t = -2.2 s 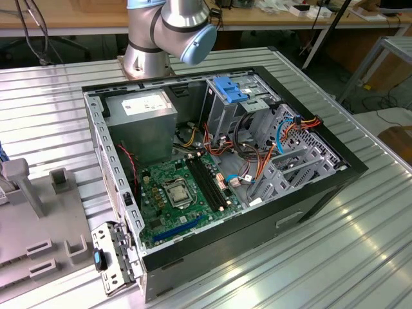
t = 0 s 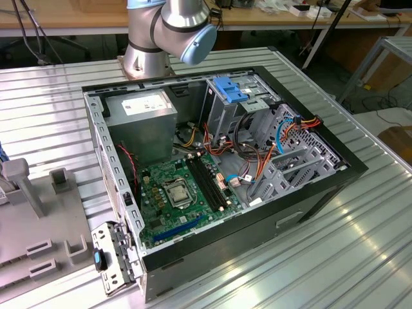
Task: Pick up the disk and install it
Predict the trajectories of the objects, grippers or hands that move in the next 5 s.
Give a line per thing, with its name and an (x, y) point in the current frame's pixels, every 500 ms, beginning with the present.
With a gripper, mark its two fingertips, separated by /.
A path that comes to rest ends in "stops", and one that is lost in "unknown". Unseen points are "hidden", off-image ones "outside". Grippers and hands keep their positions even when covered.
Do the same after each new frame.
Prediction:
hard disk in blue caddy: (1, 171) (1, 171) (1, 171) (1, 171) (1, 171) (1, 169) (1, 166) (1, 160) (1, 157) (1, 154) (0, 151)

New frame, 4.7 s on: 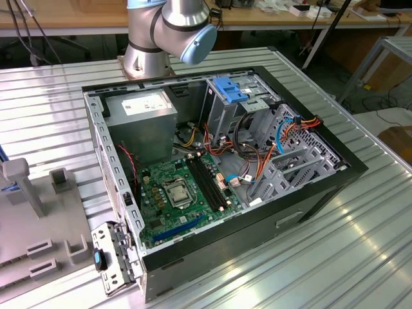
hard disk in blue caddy: (1, 153) (0, 149) (0, 147) (0, 144) (0, 141) hidden hidden hidden hidden hidden hidden

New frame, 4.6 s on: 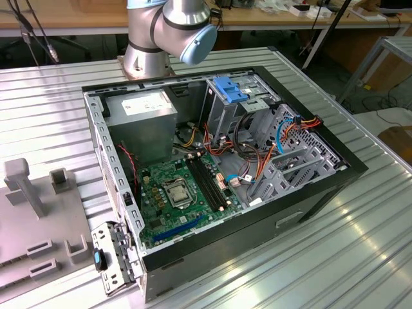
hard disk in blue caddy: hidden hidden hidden hidden hidden (0, 68) (1, 60) (4, 54) (7, 49) (12, 44) (27, 43)

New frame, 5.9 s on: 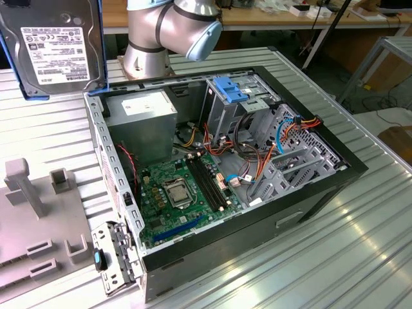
hard disk in blue caddy: (54, 41) (69, 40) (84, 39) (105, 38) (124, 37) (140, 37) (156, 36) (173, 36) (184, 41) (195, 49) (203, 55)
gripper: outside/(25, 10) outside/(44, 9) outside/(61, 9) outside/(85, 9) outside/(109, 8) outside/(132, 8) outside/(156, 8) (161, 1)/(168, 9) (166, 10)/(173, 19) (175, 18)/(183, 27) (192, 20)/(200, 29)

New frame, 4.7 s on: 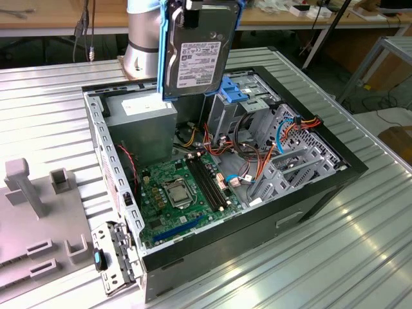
hard disk in blue caddy: (199, 52) (206, 57) (212, 63) (219, 69) (226, 75) (228, 76) (229, 76) (230, 76) (231, 77) (235, 77) (245, 77)
gripper: (182, 19)/(190, 28) (196, 21)/(204, 30) (201, 26)/(209, 36) (208, 36)/(217, 46) (213, 42)/(223, 53) (217, 47)/(226, 57) (217, 47)/(227, 57) (217, 47)/(227, 57) (218, 47)/(227, 57) (226, 46)/(235, 56) (239, 45)/(249, 55)

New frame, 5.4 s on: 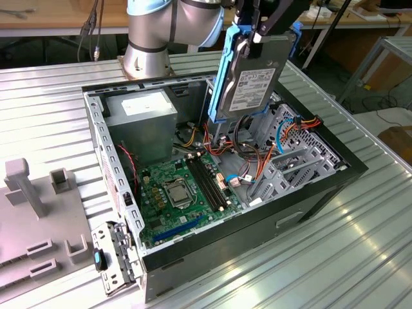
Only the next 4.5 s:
hard disk in blue caddy: (254, 77) (262, 85) (271, 93) (280, 101) (287, 103) (294, 104) (302, 105) (309, 106) (316, 108) (321, 113)
gripper: (245, 47)/(255, 57) (255, 55)/(266, 66) (264, 63)/(275, 74) (273, 71)/(285, 82) (282, 73)/(294, 85) (288, 73)/(300, 85) (294, 75)/(308, 86) (304, 76)/(317, 87) (317, 78)/(331, 89) (321, 85)/(335, 96)

